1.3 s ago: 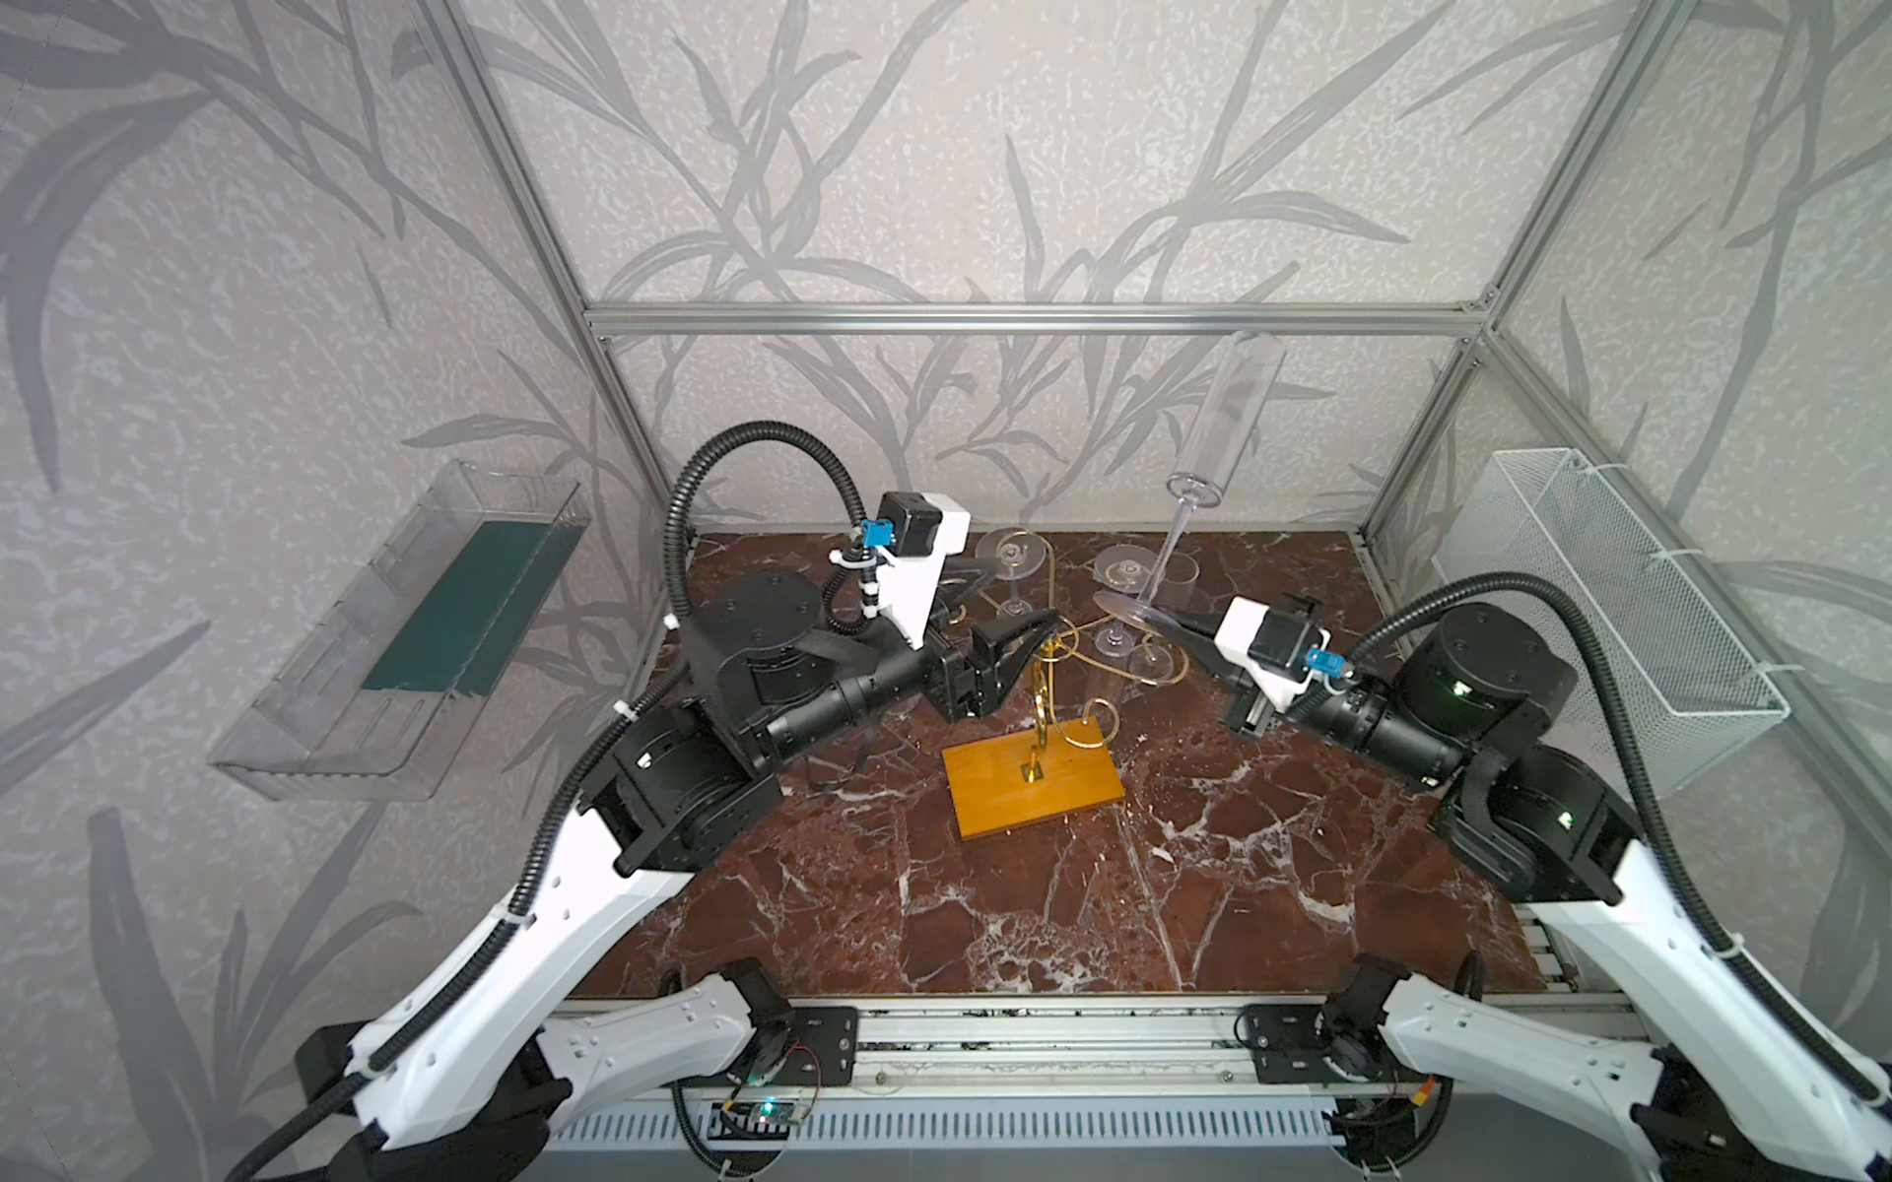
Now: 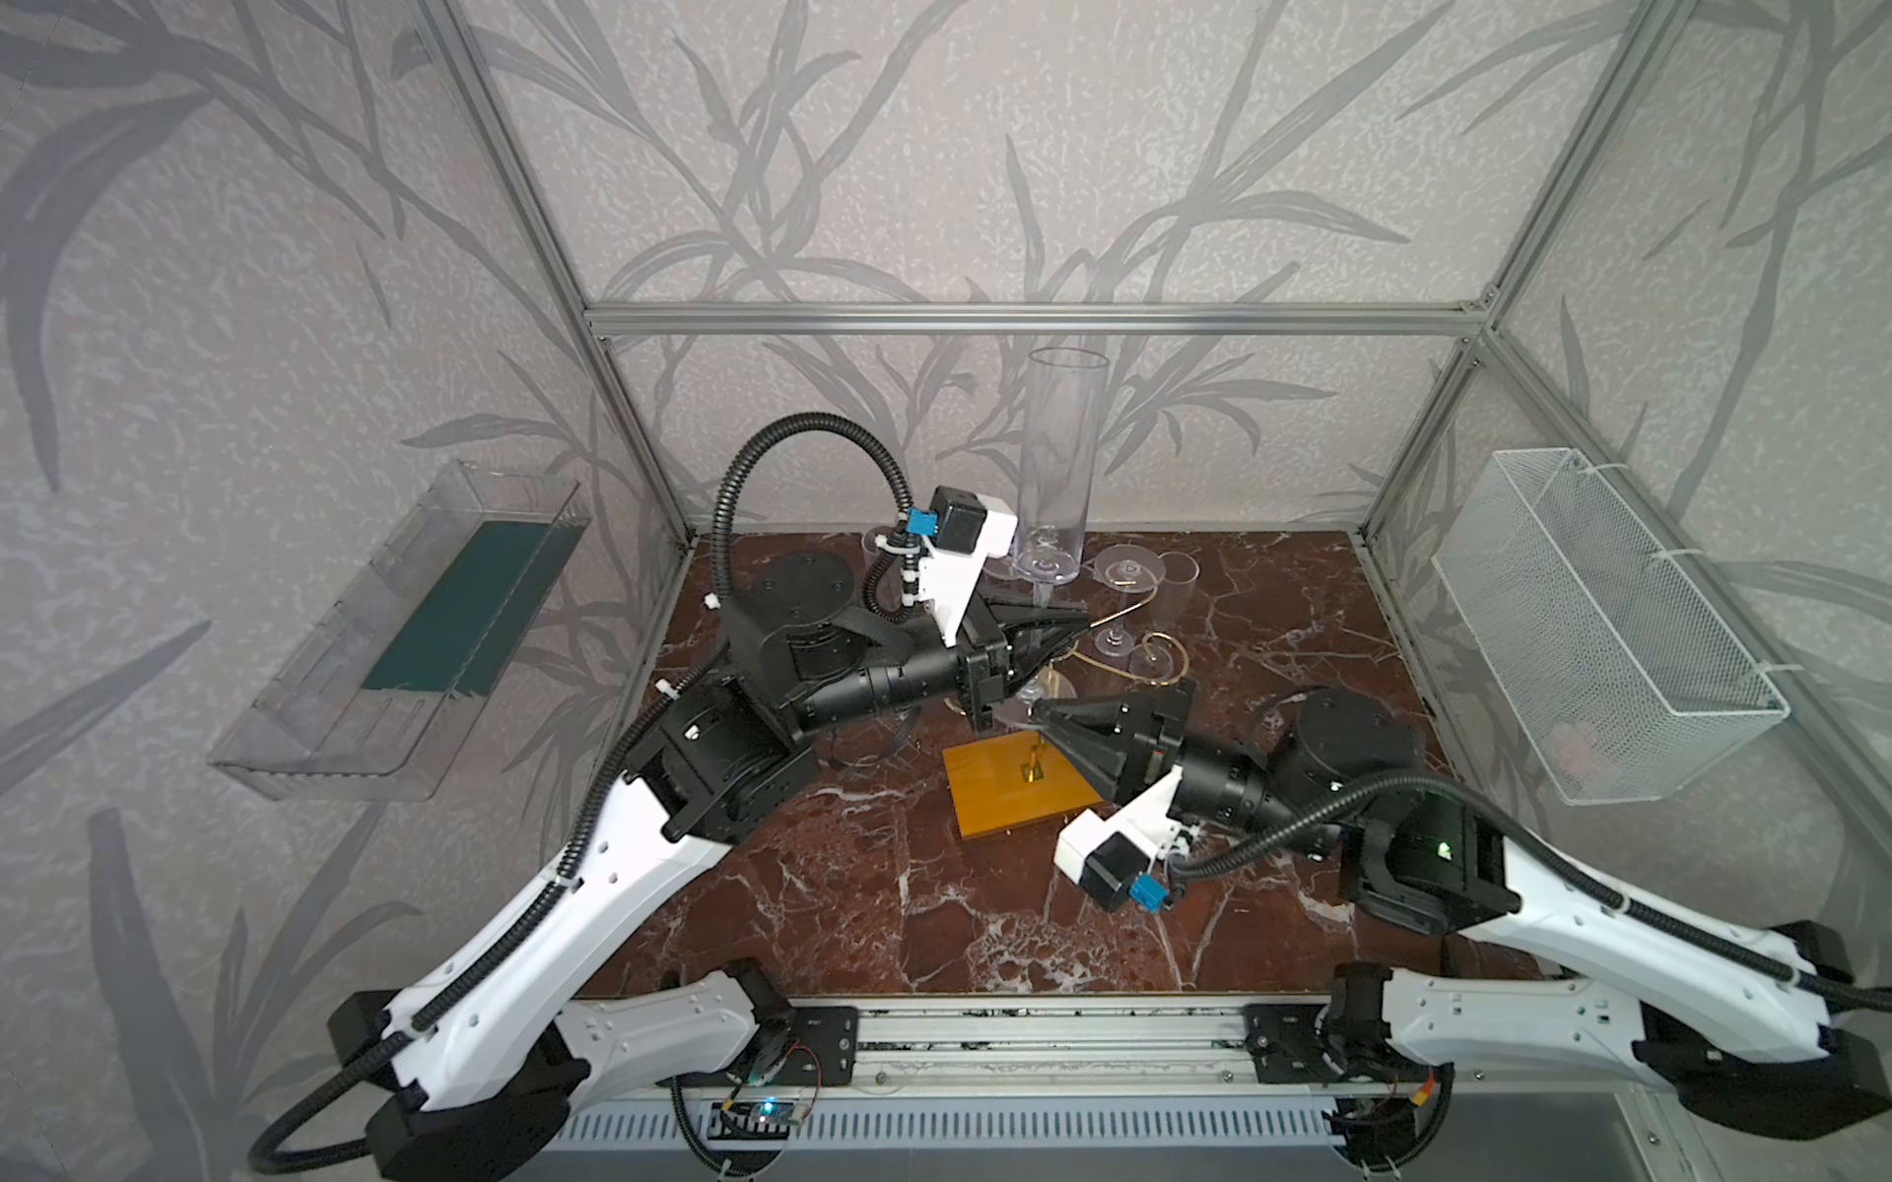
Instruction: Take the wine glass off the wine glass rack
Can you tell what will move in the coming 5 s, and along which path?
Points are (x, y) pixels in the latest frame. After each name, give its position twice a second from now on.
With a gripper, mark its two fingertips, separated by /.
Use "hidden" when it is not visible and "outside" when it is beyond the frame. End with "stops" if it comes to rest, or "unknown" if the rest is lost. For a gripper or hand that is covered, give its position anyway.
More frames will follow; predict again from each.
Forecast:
clear glass flute: (1053, 523) (1031, 529) (1010, 536) (997, 541) (1005, 546) (1012, 552) (1021, 557) (1120, 545) (1237, 574) (1252, 650) (1215, 667)
robot's left gripper: (1086, 619)/(1088, 623) (1065, 625)/(1068, 628) (1010, 626)/(1014, 630) (1002, 616)/(1005, 620) (1010, 618)/(1014, 622) (1017, 624)/(1021, 628) (1021, 627)/(1024, 632) (944, 593)/(996, 649) (891, 599)/(949, 647) (868, 607)/(928, 646) (862, 610)/(922, 646)
robot's right gripper: (1035, 712)/(1036, 709) (1044, 744)/(1070, 666) (1177, 525)/(1242, 436) (1022, 518)/(1047, 448) (1007, 519)/(1023, 459) (1002, 508)/(1017, 463) (999, 505)/(1013, 466) (1086, 484)/(1113, 437) (1228, 500)/(1275, 463) (1246, 602)/(1284, 587) (1181, 611)/(1212, 599)

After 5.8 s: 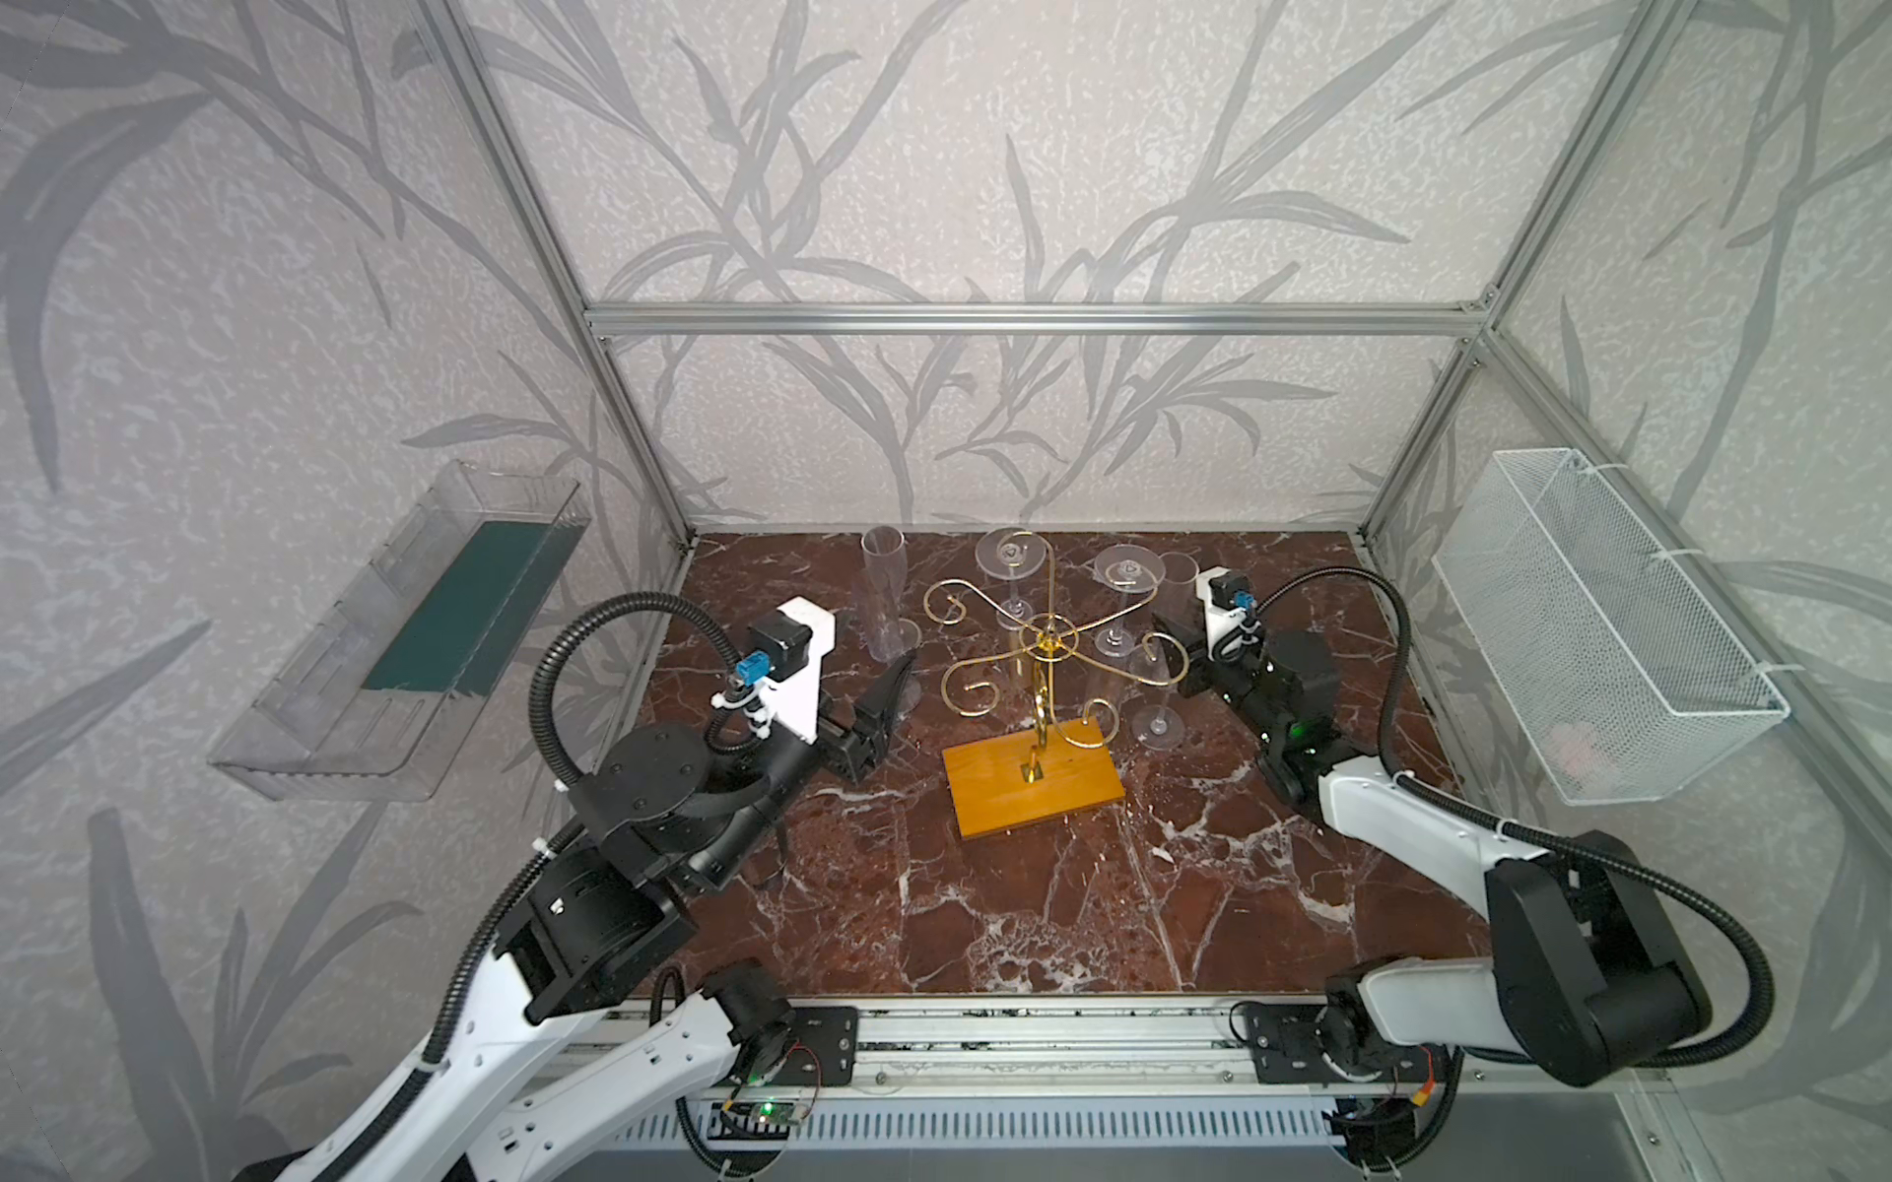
robot's left gripper: (857, 617)/(918, 652) (858, 615)/(920, 650) (882, 590)/(947, 629) (841, 468)/(909, 493) (906, 492)/(943, 487) (964, 531)/(976, 509) (975, 529)/(980, 511) (981, 549)/(987, 534) (991, 552)/(994, 543) (992, 545)/(993, 541) (992, 535)/(992, 535)
robot's right gripper: (1156, 613)/(1185, 602) (1158, 616)/(1186, 604) (1152, 627)/(1198, 608) (1204, 589)/(1265, 569) (1240, 612)/(1300, 592) (1244, 642)/(1300, 620) stops

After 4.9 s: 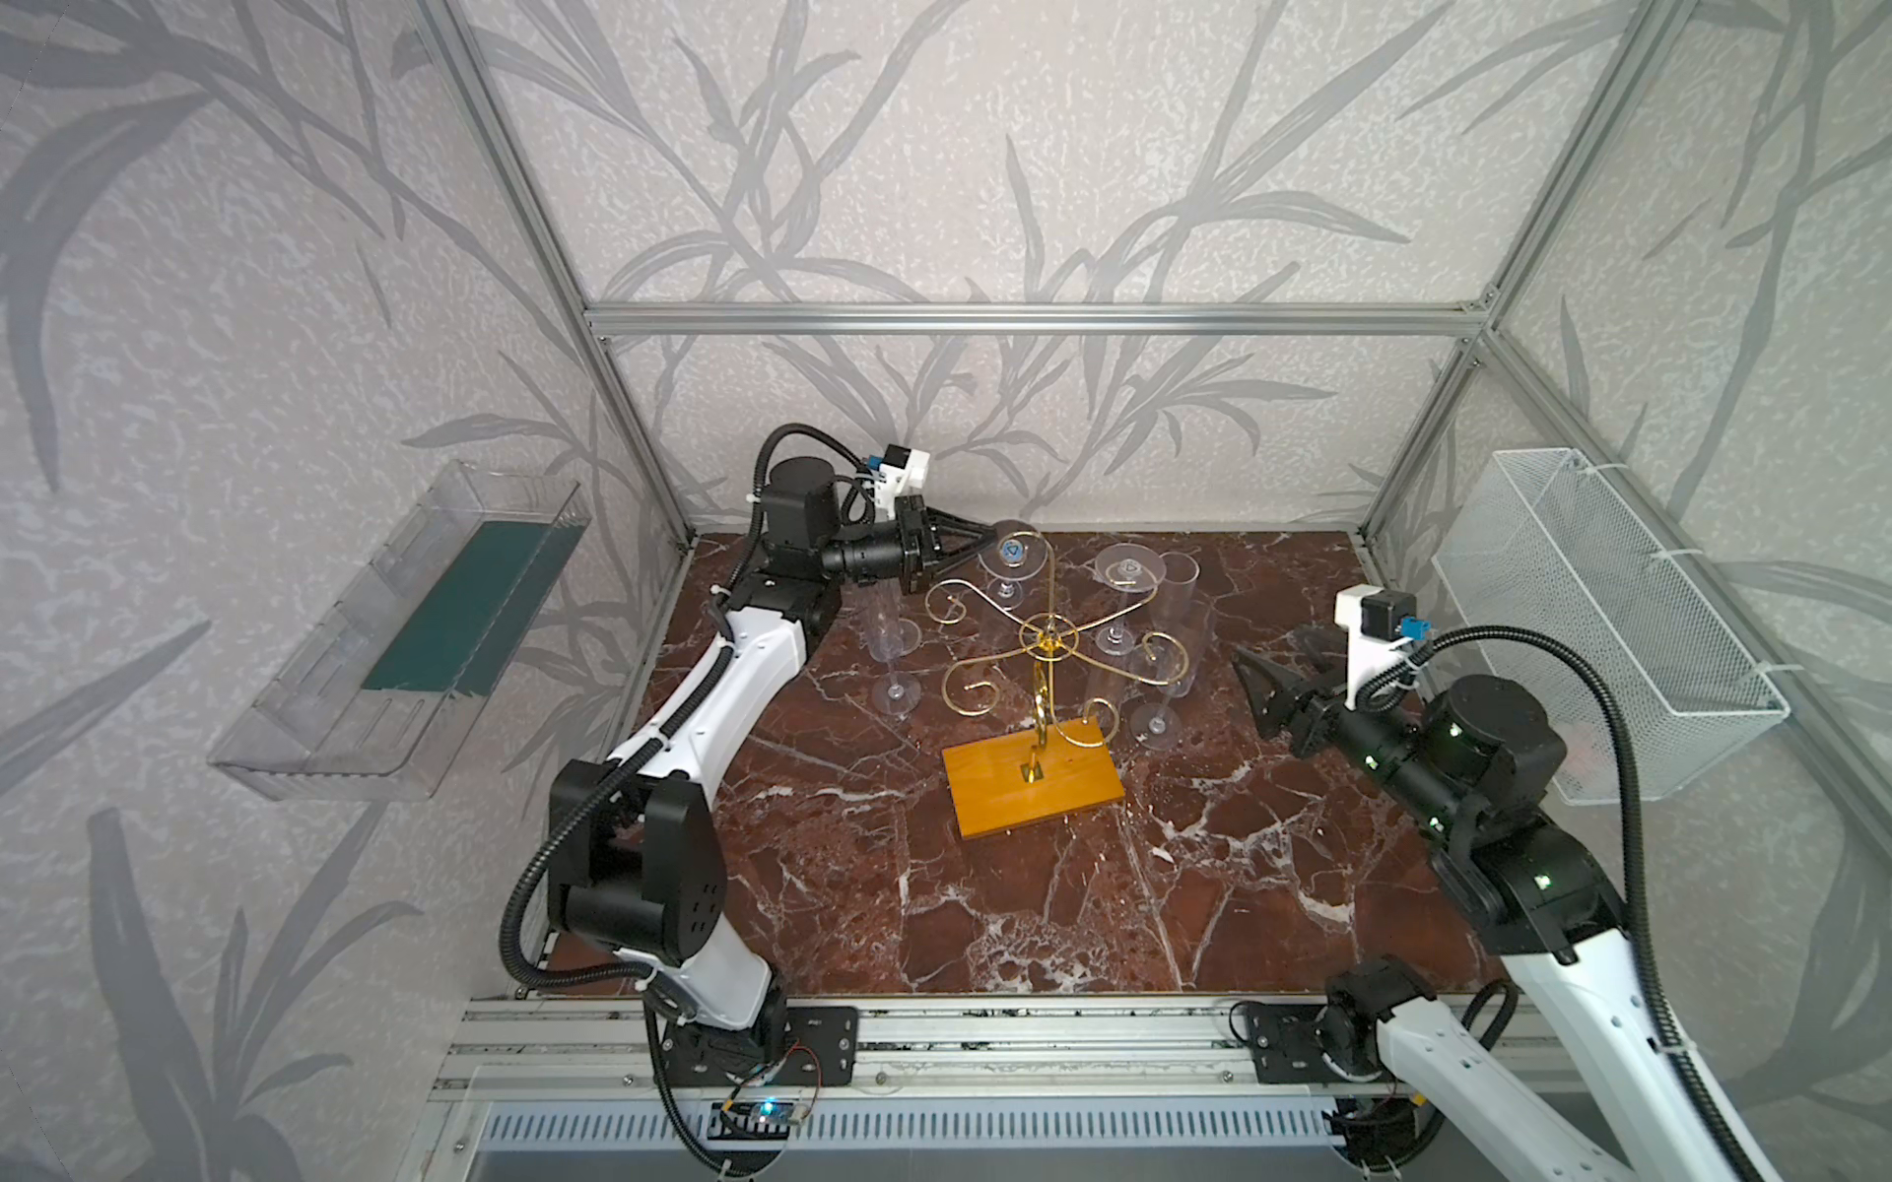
clear glass flute: (1008, 588) (1002, 576) (1011, 572) (1016, 579) (1017, 584) (1009, 590) (999, 597) (975, 575) (953, 529) (953, 465) (1029, 473)
robot's left gripper: (992, 536)/(992, 536) (990, 523)/(990, 522) (1004, 510)/(1004, 510) (1016, 526)/(1016, 525) (1013, 529)/(1014, 529) (1003, 536)/(1003, 536) (991, 545)/(992, 544) (963, 532)/(963, 532) (949, 479)/(949, 479) (969, 502)/(970, 503) (1071, 631)/(1072, 633)
robot's right gripper: (1234, 651)/(1290, 629) (1234, 651)/(1290, 629) (1236, 652)/(1292, 629) (1237, 653)/(1293, 630) (1238, 653)/(1295, 630) (1241, 654)/(1297, 631) (1244, 656)/(1301, 632) (1246, 658)/(1303, 634) (1246, 658)/(1303, 634) (1255, 621)/(1310, 598) (1221, 556)/(1246, 530)

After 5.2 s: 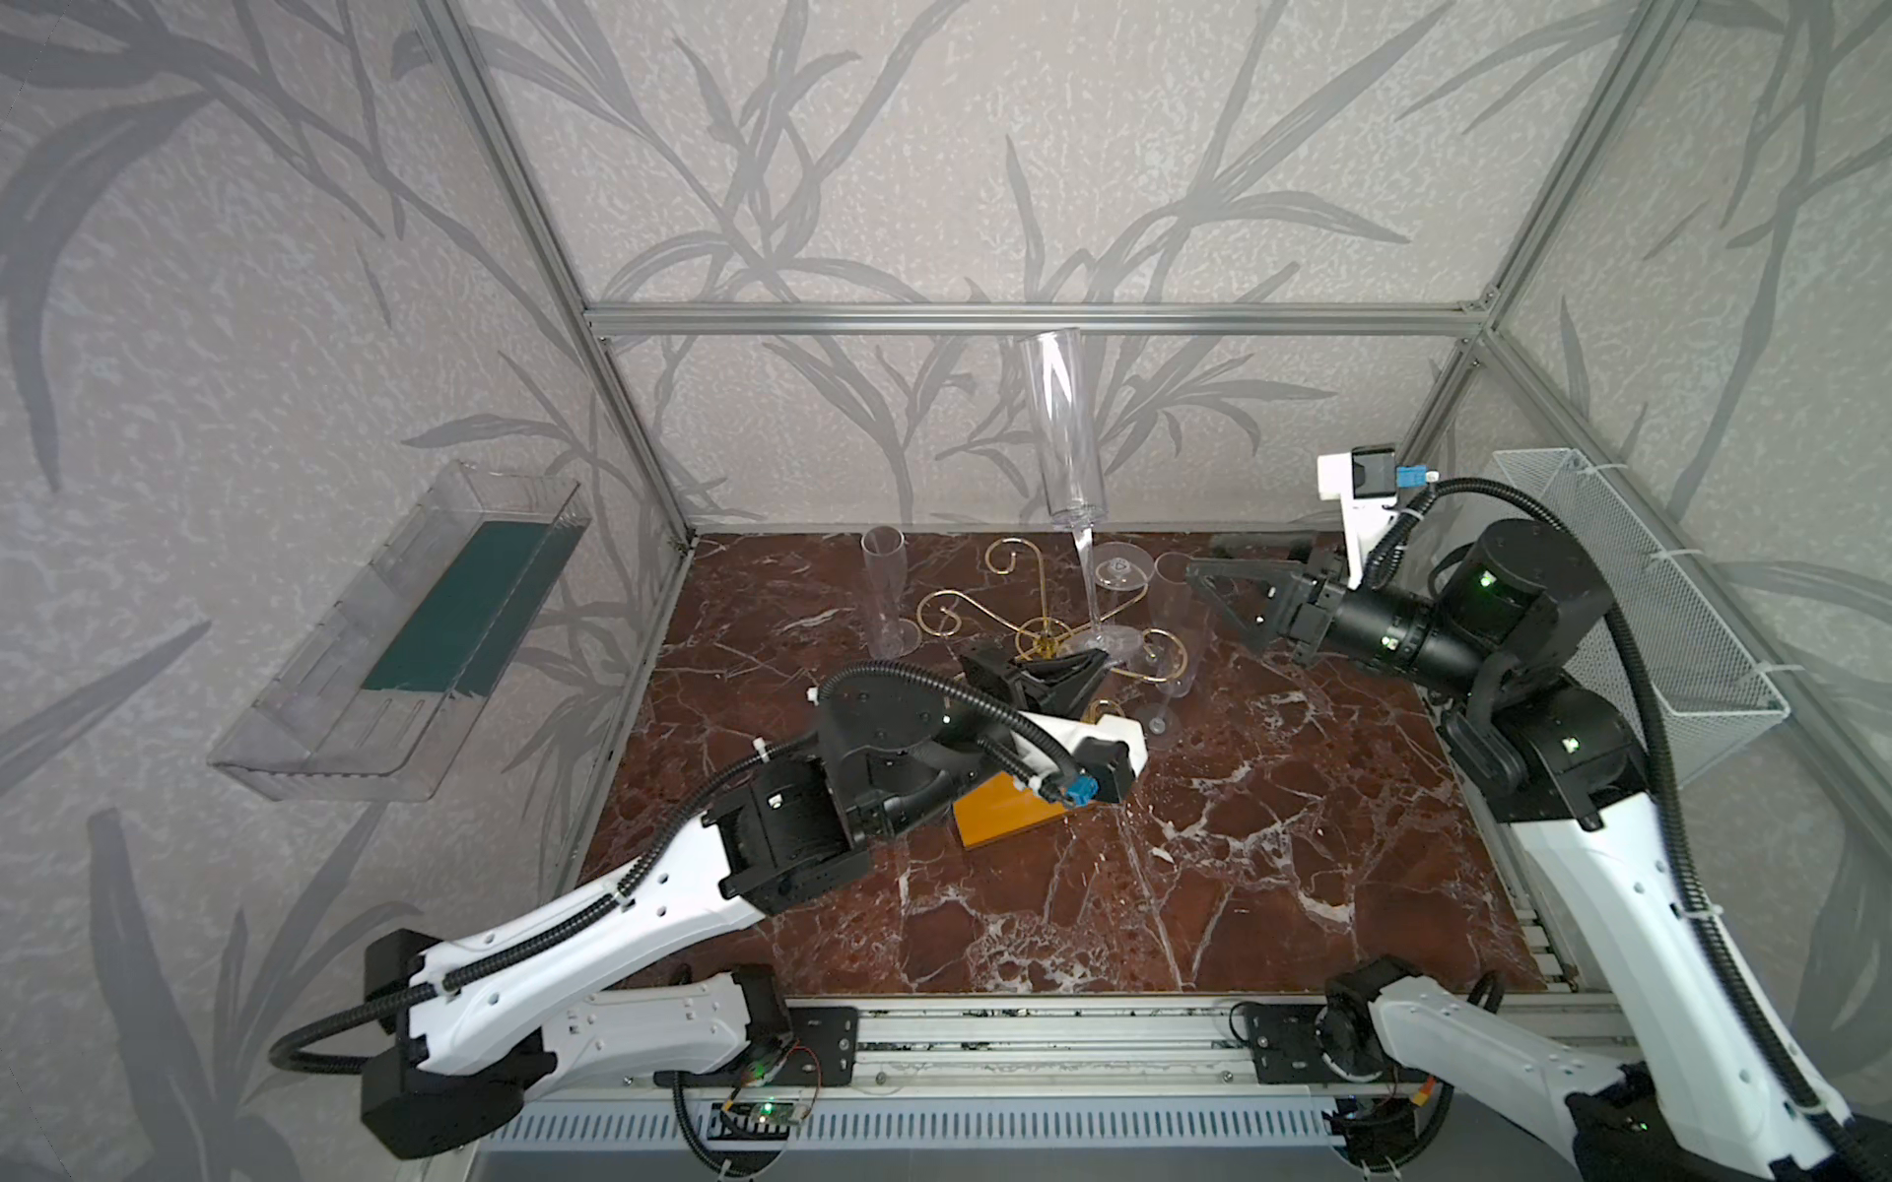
clear glass flute: (1076, 493) (1119, 508) (1162, 523) (1194, 519) (1209, 526) (1180, 539) (1144, 553) (1134, 562) (1122, 567) (1087, 573) (1022, 579)
robot's left gripper: (1103, 656)/(1103, 658) (1148, 685)/(1148, 686) (1156, 688)/(1156, 703) (1098, 618)/(1136, 694) (983, 484)/(1061, 565) (1061, 485)/(1113, 560) (1111, 456)/(1152, 530) (1123, 466)/(1154, 530) (1130, 471)/(1153, 519) (1134, 480)/(1151, 516) (1087, 479)/(1110, 515)
robot's right gripper: (1186, 568)/(1206, 544) (1123, 632)/(1139, 590) (1120, 611)/(1121, 608) (1160, 595)/(1163, 591) (1160, 607)/(1163, 603) (1142, 621)/(1144, 617) (1117, 637)/(1119, 632) (1109, 646)/(1111, 642) (1100, 651)/(1102, 646) (1098, 653)/(1101, 647) (1127, 656)/(1162, 587)

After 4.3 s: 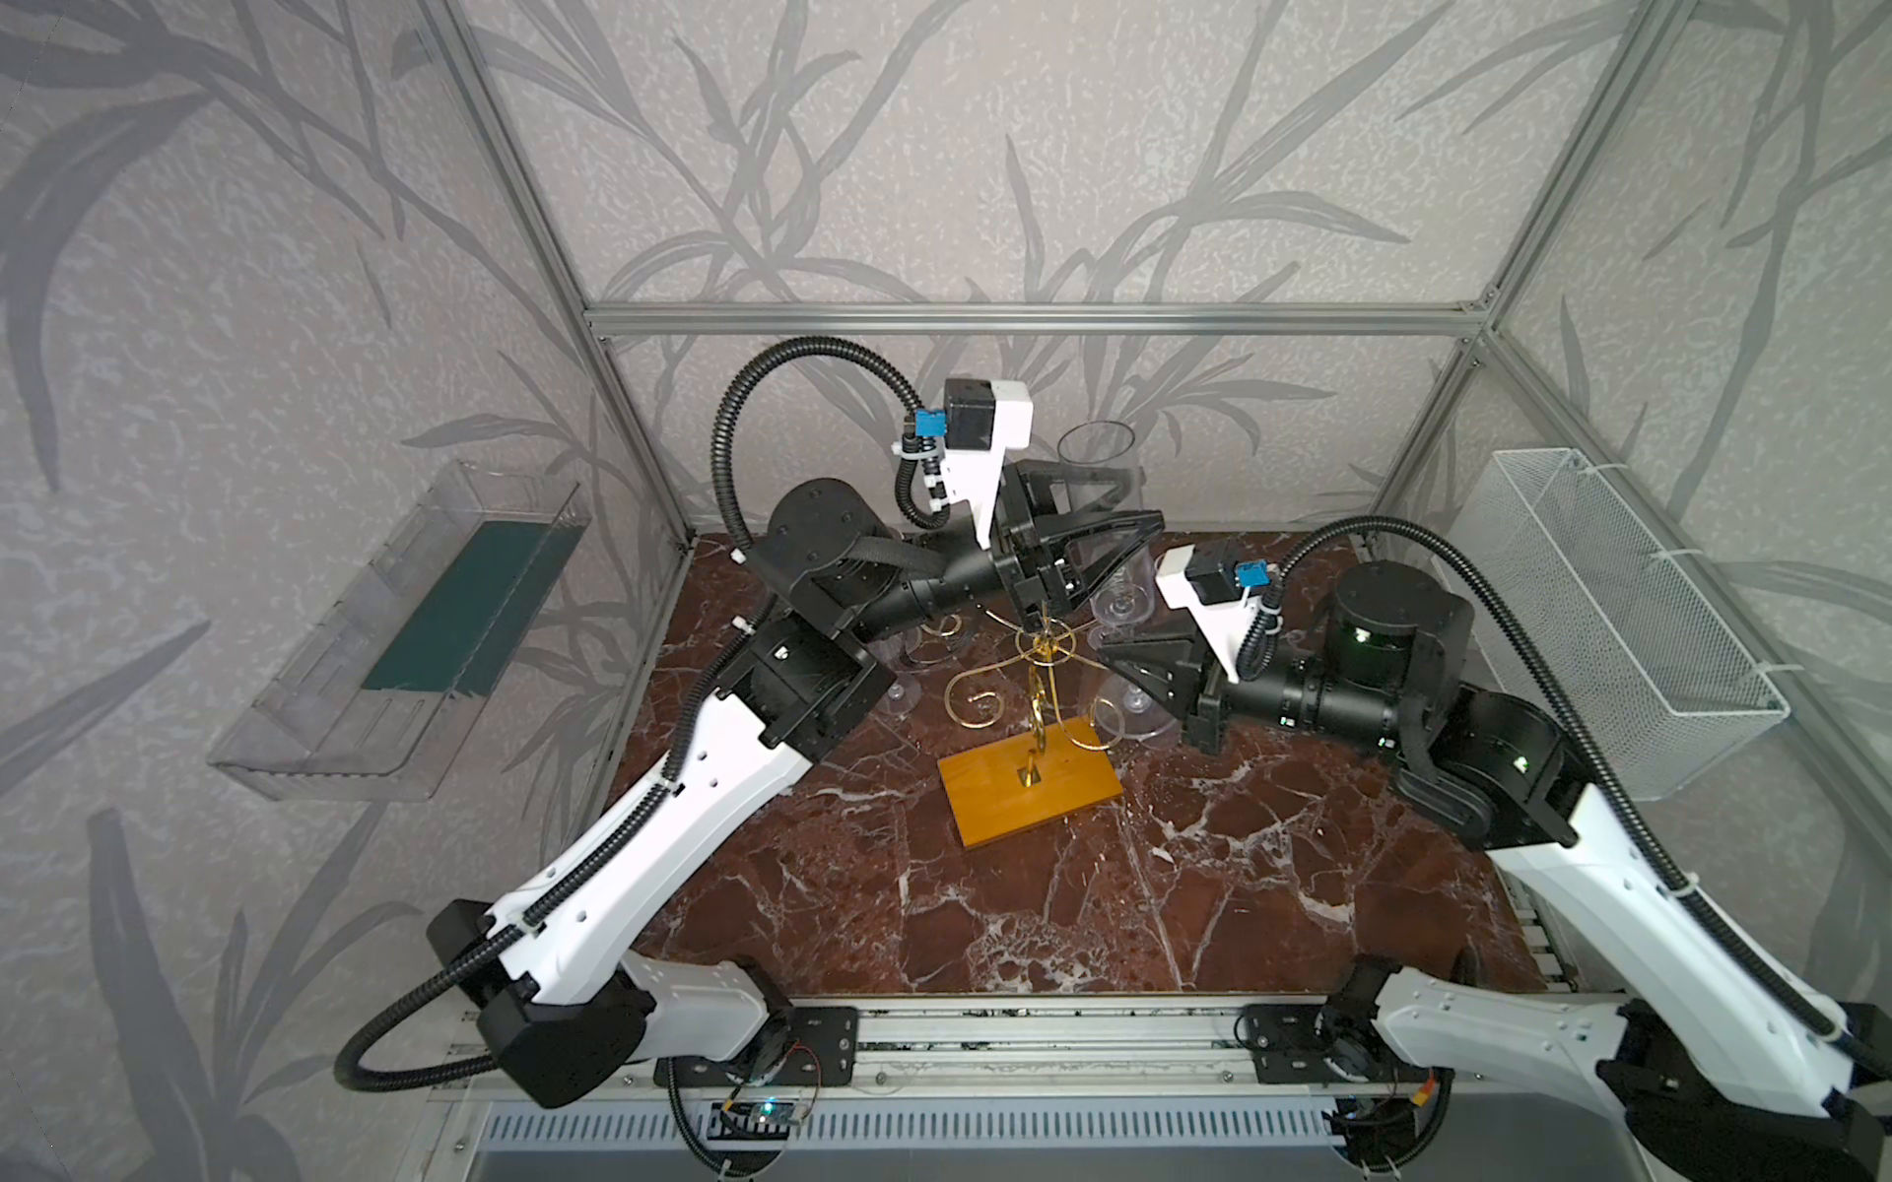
clear glass flute: (1117, 570) (1053, 576) (988, 582) (901, 631) (844, 702) (856, 724) (868, 723) (880, 713) stops
robot's left gripper: (1135, 480)/(1152, 516) (1123, 486)/(1143, 520) (1030, 474)/(1058, 513) (878, 547)/(918, 577) (838, 628)/(879, 642) (845, 648)/(885, 655) (848, 646)/(885, 648) (861, 643)/(896, 645) (869, 647)/(903, 650) stops
robot's right gripper: (1098, 652)/(1100, 648) (1090, 676)/(1116, 615) (1198, 638)/(1248, 564) (1236, 642)/(1301, 581) (1280, 641)/(1354, 586) stops

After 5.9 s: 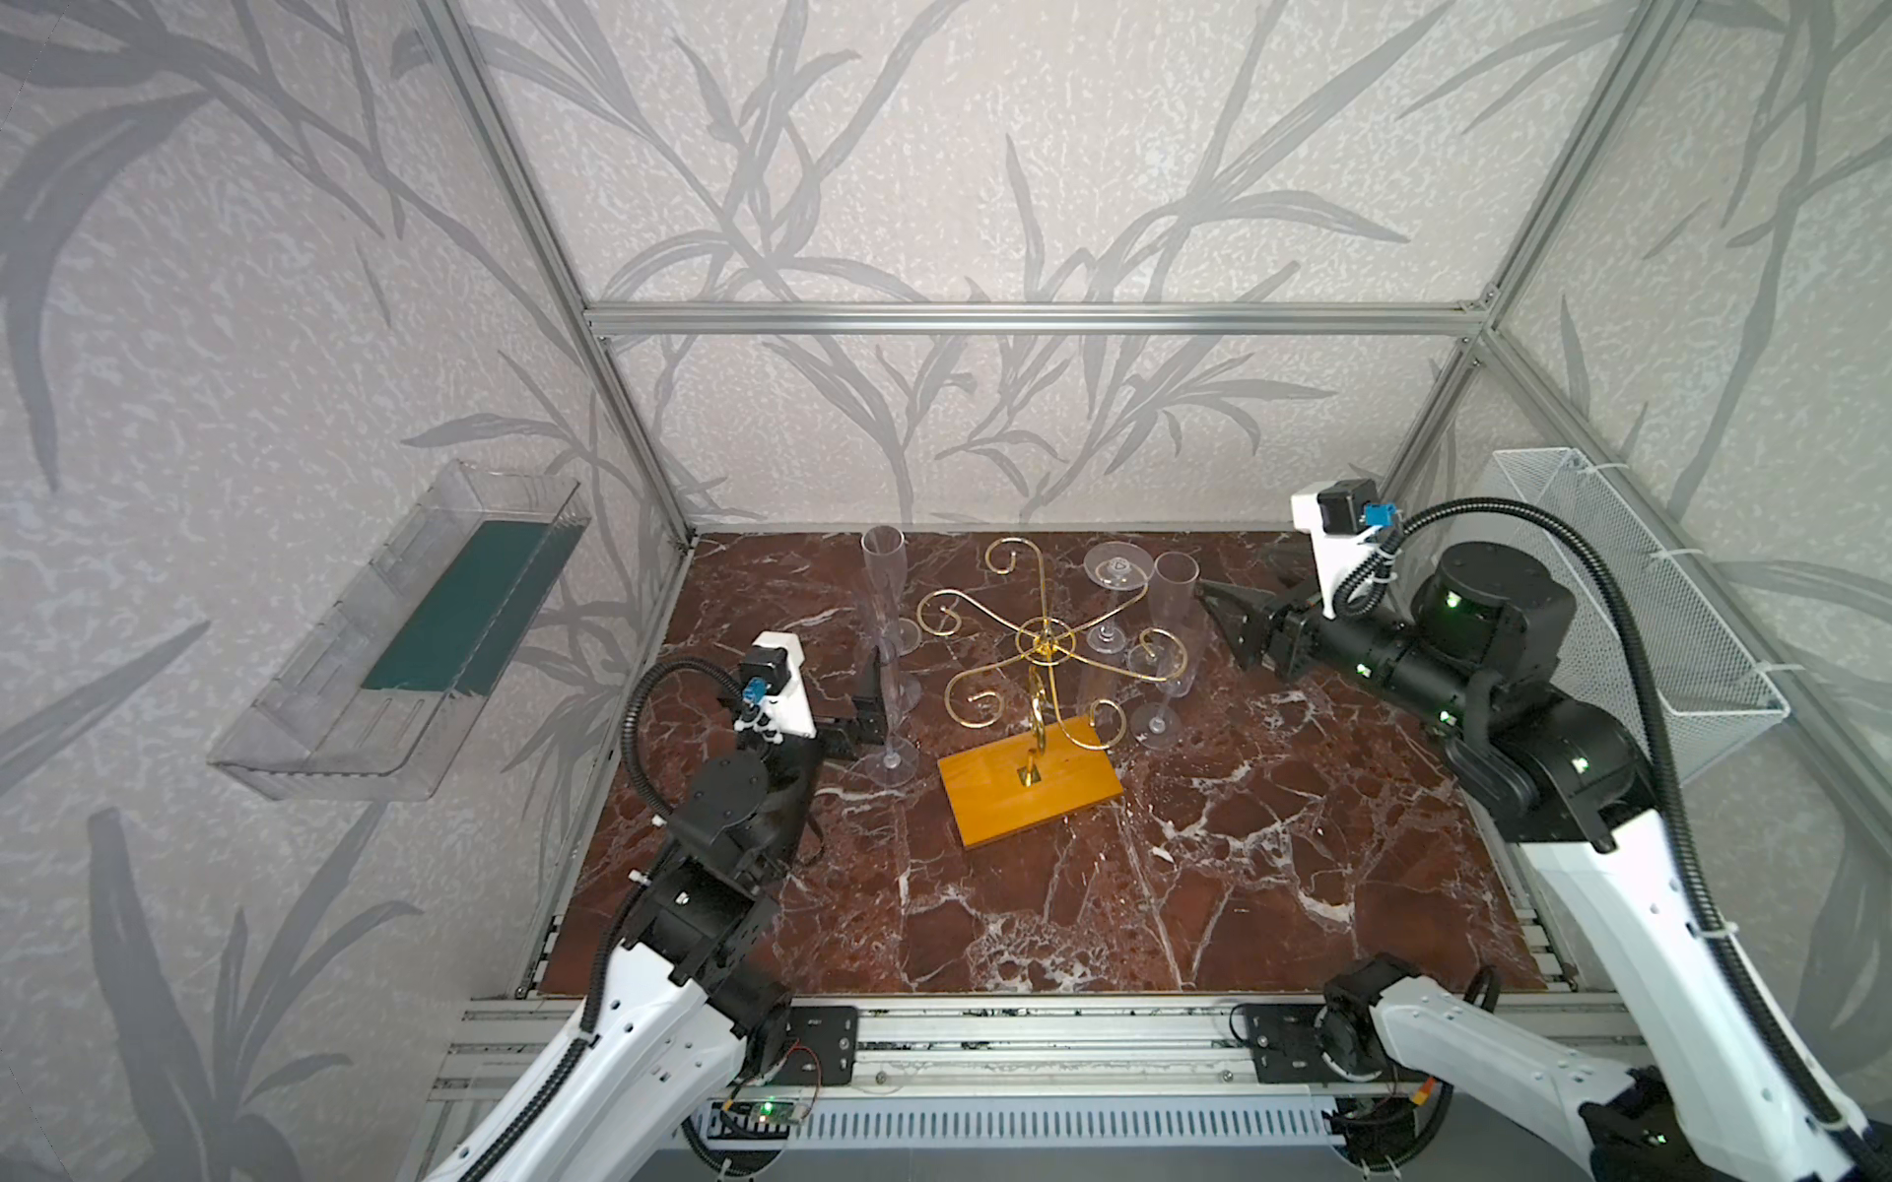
robot's right gripper: (1196, 586)/(1250, 552) (1171, 587)/(1204, 573) (1171, 558)/(1195, 558) (1159, 521)/(1176, 531) (1128, 513)/(1134, 528) (1119, 513)/(1119, 527) (1095, 534)/(1096, 545) (1095, 536)/(1095, 540) (1096, 531)/(1096, 533) (1098, 522)/(1097, 524) (1106, 514)/(1105, 516)

